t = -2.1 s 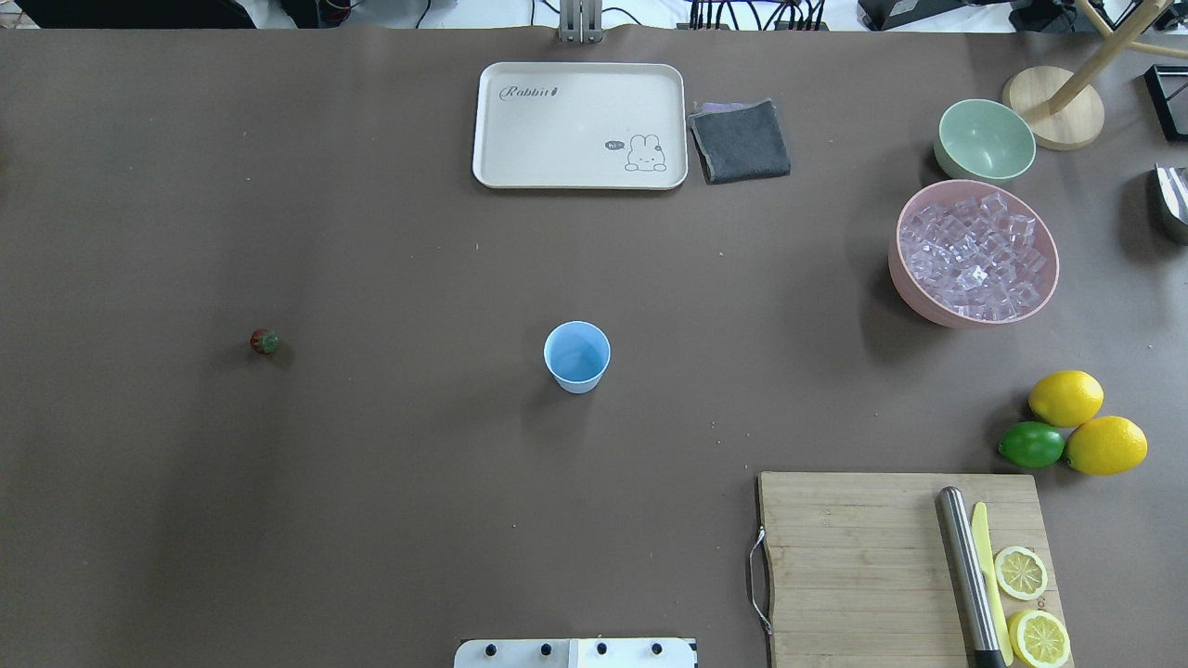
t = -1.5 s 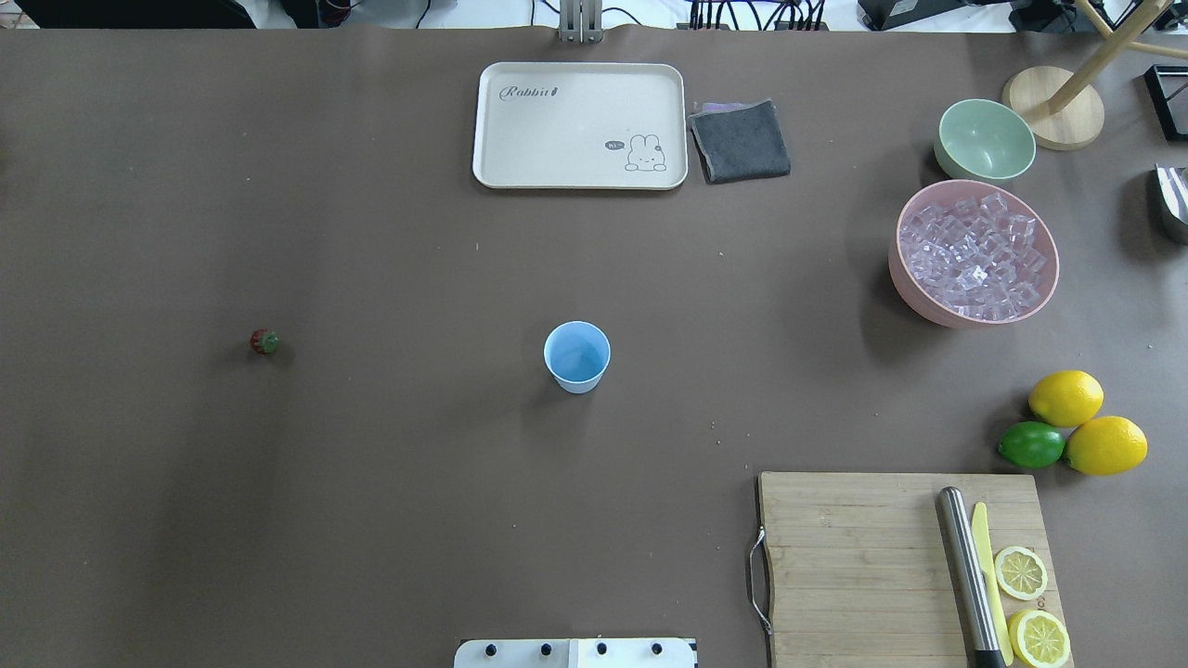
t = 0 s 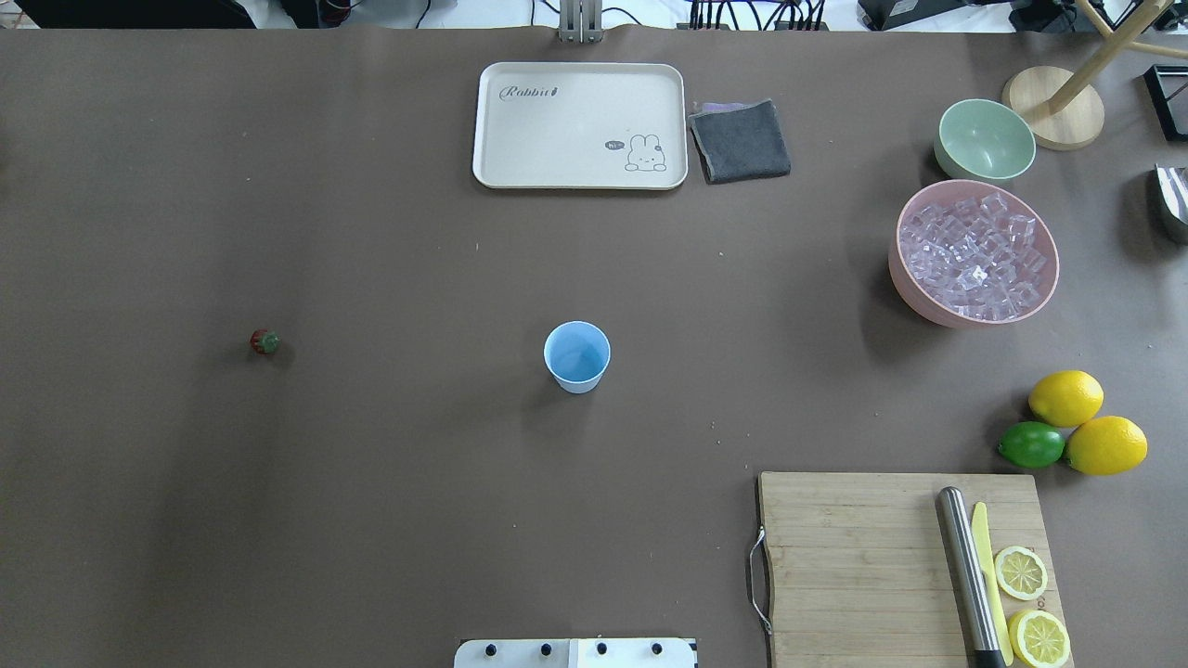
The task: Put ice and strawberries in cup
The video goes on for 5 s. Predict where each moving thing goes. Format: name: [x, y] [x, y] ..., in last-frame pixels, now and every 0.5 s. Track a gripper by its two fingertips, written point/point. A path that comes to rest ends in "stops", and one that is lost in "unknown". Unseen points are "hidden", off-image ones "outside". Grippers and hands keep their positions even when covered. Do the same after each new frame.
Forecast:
robot's right gripper: outside outside outside [1129, 166]/outside [981, 189]/[1038, 157] [938, 223]/[983, 190] [946, 234]/[976, 213] [954, 244]/[985, 223] [948, 247]/[980, 227] [945, 258]/[976, 238] [944, 264]/[975, 245]

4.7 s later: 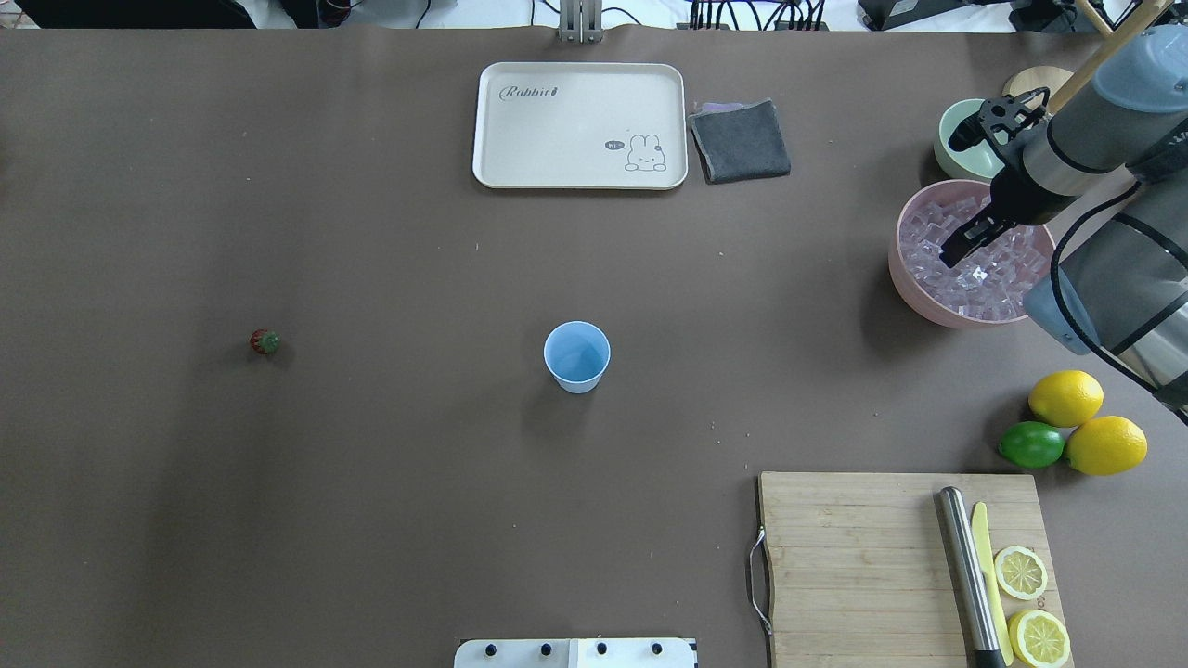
clear ice cube: [956, 260] [959, 255] [962, 251] [969, 233] [951, 215] [873, 225] [765, 265] [656, 305] [572, 339] [577, 356] [574, 360]
robot's right gripper: [944, 261]/[975, 241] [946, 266]/[975, 247] [954, 262]/[972, 250] [968, 226]/[986, 215] [959, 203]/[978, 193] [833, 217]/[854, 213] [628, 273]/[653, 274] [568, 300]/[592, 301] [556, 325]/[580, 326] [552, 325]/[587, 326] [550, 302]/[623, 304]

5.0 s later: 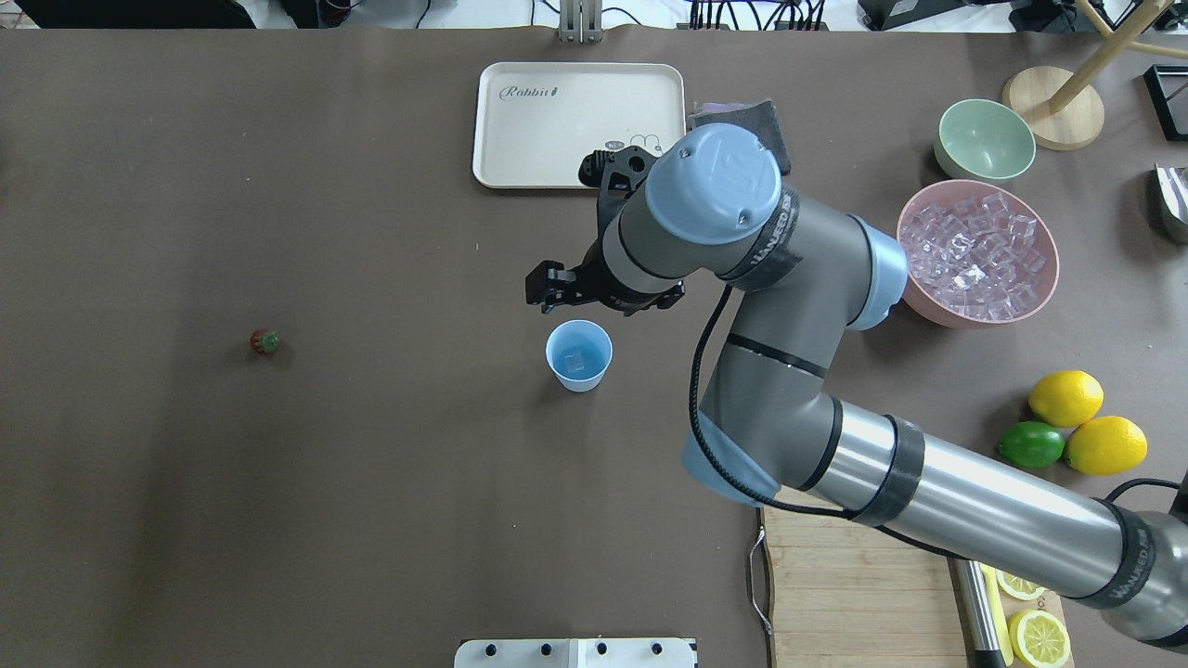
robot's right gripper: [549, 303]/[622, 305] [726, 207]/[795, 198] [890, 185]/[955, 154] [938, 223]/[997, 191] [934, 233]/[982, 206] [935, 235]/[970, 215] [939, 241]/[977, 219] [934, 255]/[969, 236] [931, 266]/[964, 248] [941, 267]/[964, 254] [950, 254]/[965, 246]

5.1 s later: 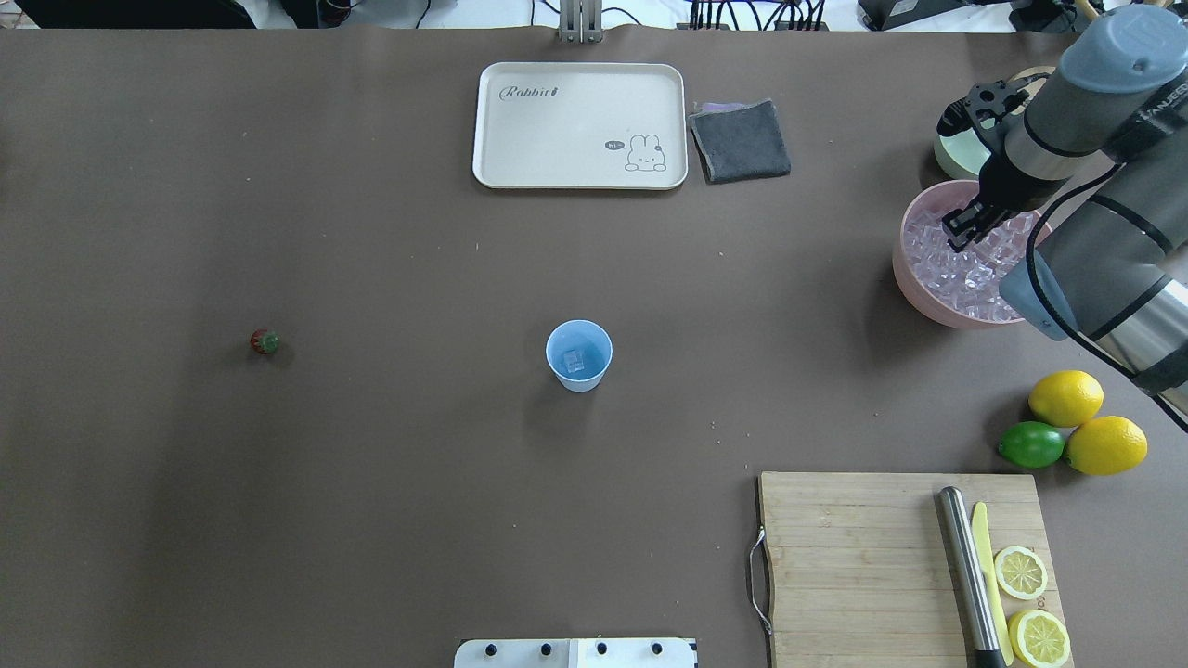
clear ice cube: [958, 243] hidden hidden hidden hidden hidden hidden [577, 364] stops
robot's right gripper: [953, 244]/[969, 236] [949, 199]/[968, 192] [715, 290]/[736, 289] [585, 363]/[606, 364] [574, 362]/[595, 363] [565, 355]/[585, 356] [550, 349]/[608, 353] [611, 263]/[682, 273] [872, 181]/[935, 168] [978, 199]/[1033, 171] [961, 229]/[1011, 199]

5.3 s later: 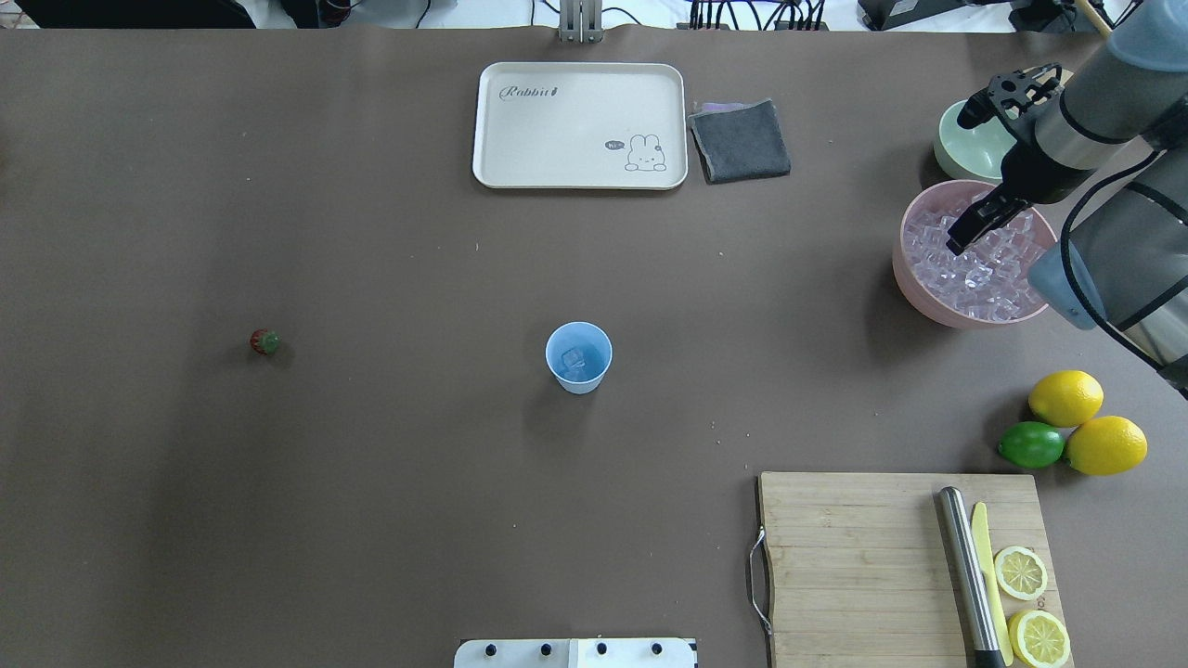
clear ice cube: [976, 278] [976, 278] [973, 283] [970, 276] [968, 257] [953, 226] [873, 198] [651, 308] [584, 338] [579, 359] [574, 369]
robot's right gripper: [950, 250]/[994, 222] [954, 273]/[986, 248] [962, 285]/[992, 259] [957, 289]/[984, 266] [963, 284]/[974, 274] [960, 219]/[973, 211] [845, 196]/[864, 192] [637, 305]/[657, 305] [571, 329]/[590, 329] [553, 331]/[597, 332] [598, 267]/[675, 270]

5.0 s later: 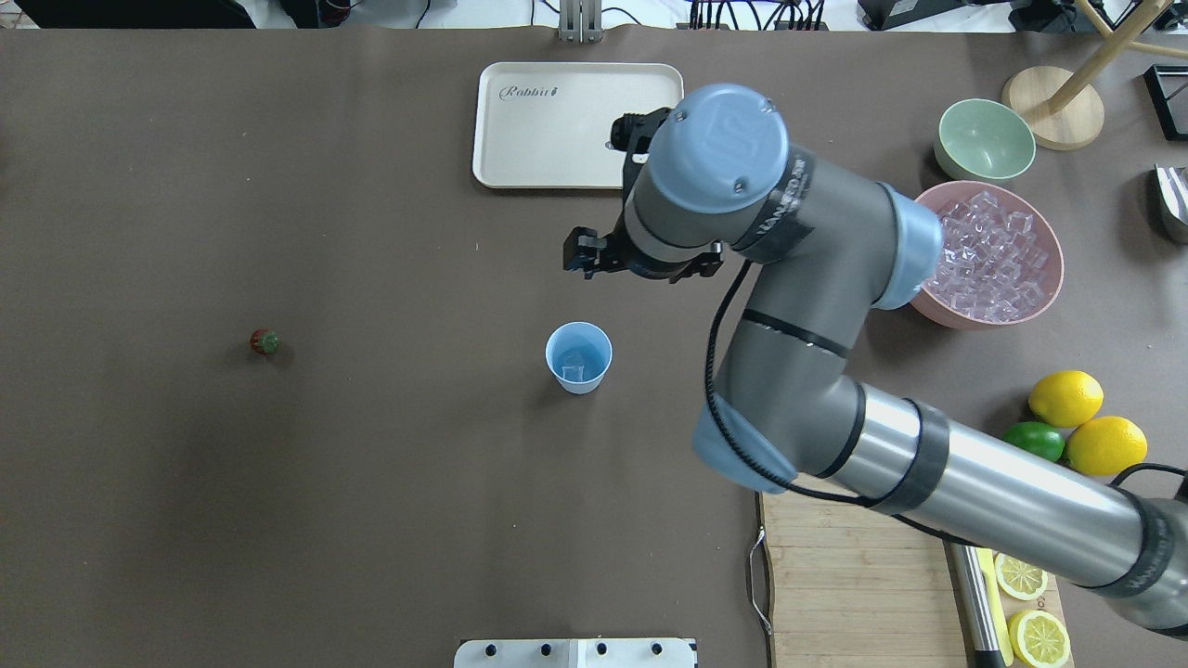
red strawberry: [265, 341] [265, 341] [265, 341] [265, 341] [265, 341] [265, 341] [265, 341] [263, 343] [260, 345] [259, 341] [251, 312]
robot's left gripper: outside outside/[34, 120] [119, 142]/[183, 161] [183, 229]/[246, 248] [234, 295]/[294, 315] [241, 312]/[299, 333] [245, 317]/[294, 336] [238, 328]/[275, 342] [239, 330]/[272, 342] [253, 330]/[272, 336] [250, 294]/[268, 299]
robot's right gripper: [596, 268]/[673, 272] [788, 160]/[866, 160] [973, 108]/[1051, 105] [1016, 134]/[1090, 131] [1010, 142]/[1083, 140] stops

